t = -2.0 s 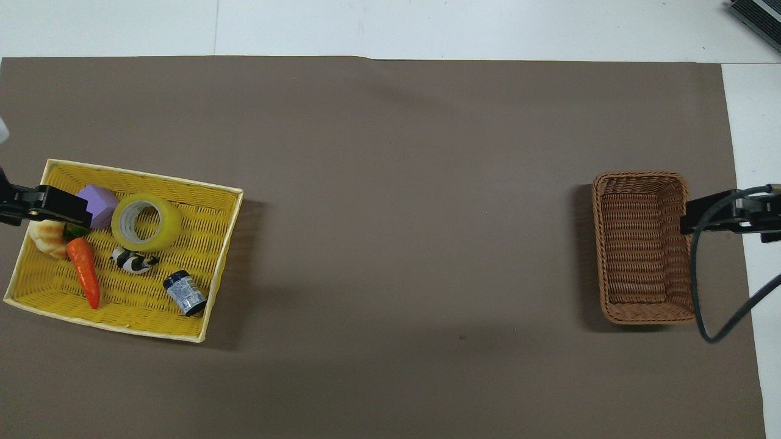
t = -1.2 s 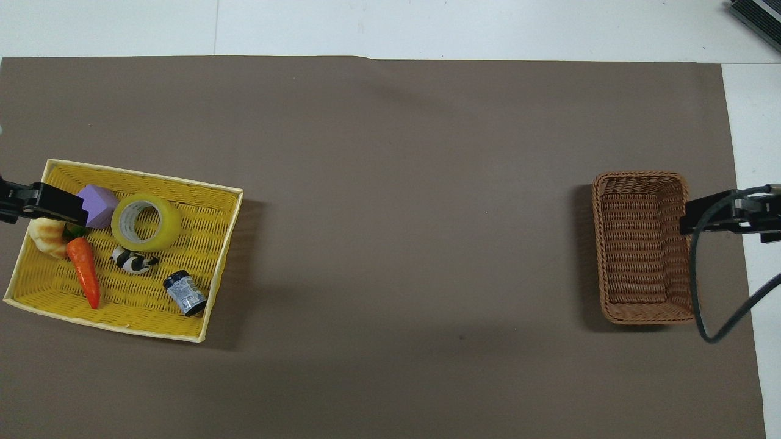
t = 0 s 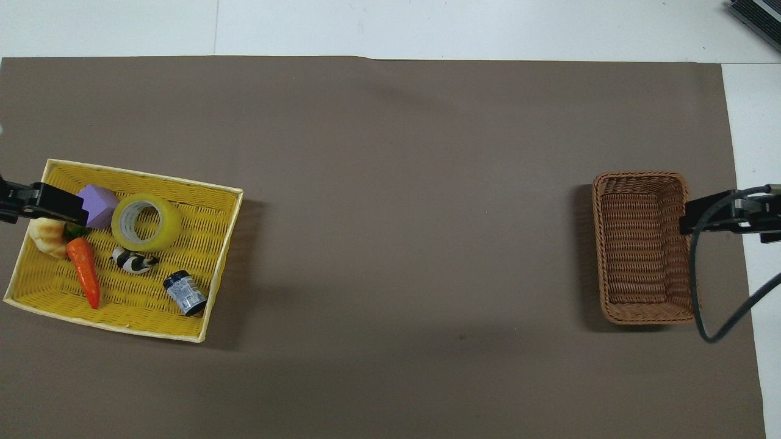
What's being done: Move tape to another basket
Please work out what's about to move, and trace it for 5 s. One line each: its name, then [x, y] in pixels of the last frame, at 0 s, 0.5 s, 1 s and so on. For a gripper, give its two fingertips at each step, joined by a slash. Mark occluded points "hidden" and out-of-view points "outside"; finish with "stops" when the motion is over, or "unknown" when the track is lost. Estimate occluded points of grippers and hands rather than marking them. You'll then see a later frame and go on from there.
robot's left gripper: [80, 218]/[14, 216] [76, 218]/[9, 216] [75, 223]/[10, 214] [97, 226]/[39, 213] [122, 223]/[70, 212] [137, 225]/[93, 216] [130, 230]/[102, 232] [133, 235]/[109, 238] [140, 233]/[116, 236] [138, 226]/[114, 231] [134, 235]/[124, 237]

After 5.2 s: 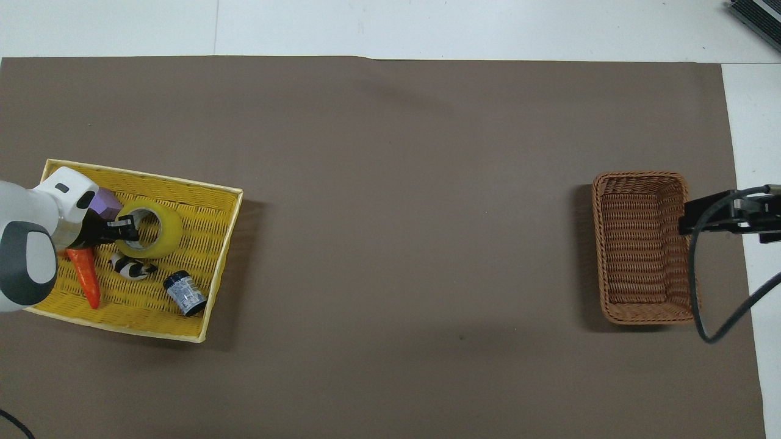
yellow tape roll: [149, 228] [137, 206] [141, 194] [219, 198] [350, 212] [405, 213] [444, 207] [448, 196] [448, 191] [479, 180] [568, 162]
robot's left gripper: [134, 234]/[124, 237] [122, 211]/[111, 214] [163, 190]/[152, 192] [261, 202]/[251, 204] [350, 215]/[340, 217] [410, 223]/[398, 225] [428, 212]/[416, 216] [429, 202]/[417, 206] [433, 184]/[402, 198] [407, 163]/[359, 188] [296, 159]/[250, 178]
robot's right gripper: [762, 234]/[686, 227] [760, 235]/[685, 227] [713, 217]/[645, 212] [598, 205]/[537, 198] [515, 208]/[463, 193] [484, 208]/[438, 187] [481, 207]/[438, 188] [471, 204]/[446, 193] [460, 204]/[450, 199] [486, 188]/[486, 188] [585, 171]/[585, 171]

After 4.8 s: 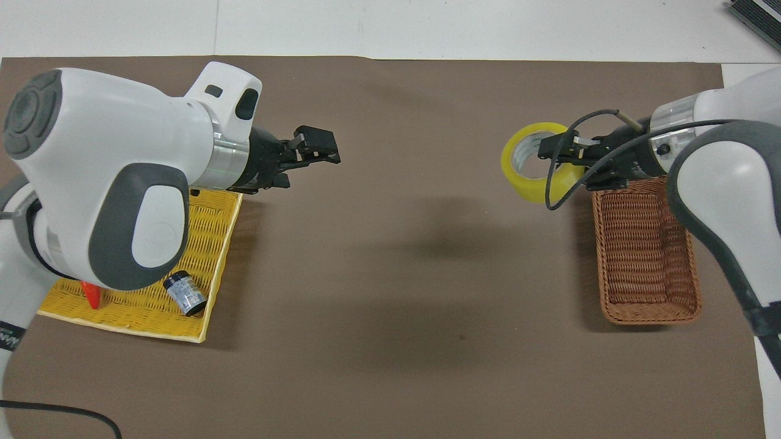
yellow tape roll: [543, 162] [614, 168] [635, 212] [639, 237] [643, 248] [649, 252] [655, 254] stops
robot's left gripper: [333, 156]/[288, 179] [209, 165]/[160, 174] [138, 185]/[76, 182] [103, 198]/[35, 197] [103, 198]/[34, 197] [100, 198]/[31, 197] [57, 198]/outside [66, 197]/outside [73, 220]/[2, 220] [59, 221]/outside [59, 221]/outside
robot's right gripper: [555, 173]/[555, 173] [635, 184]/[635, 184] [643, 232]/[643, 232] [650, 247]/[645, 246] [656, 255]/[636, 249] [690, 237]/[654, 225] [692, 198]/[648, 191] [667, 199]/[610, 192] [687, 216]/[619, 209] [724, 224]/[650, 219] [750, 234]/[671, 230]

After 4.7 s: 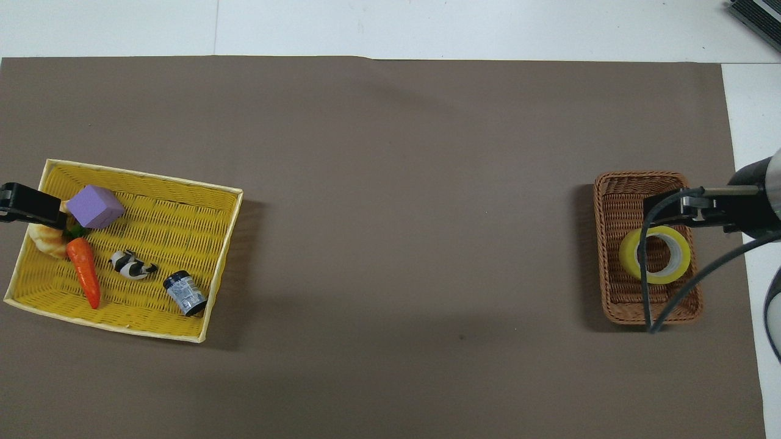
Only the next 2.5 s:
robot's right gripper: [728, 225]/[653, 220] [759, 238]/[681, 235] [767, 235]/[690, 236] [755, 233]/[678, 231] [762, 237]/[684, 234] [762, 225]/[684, 221]

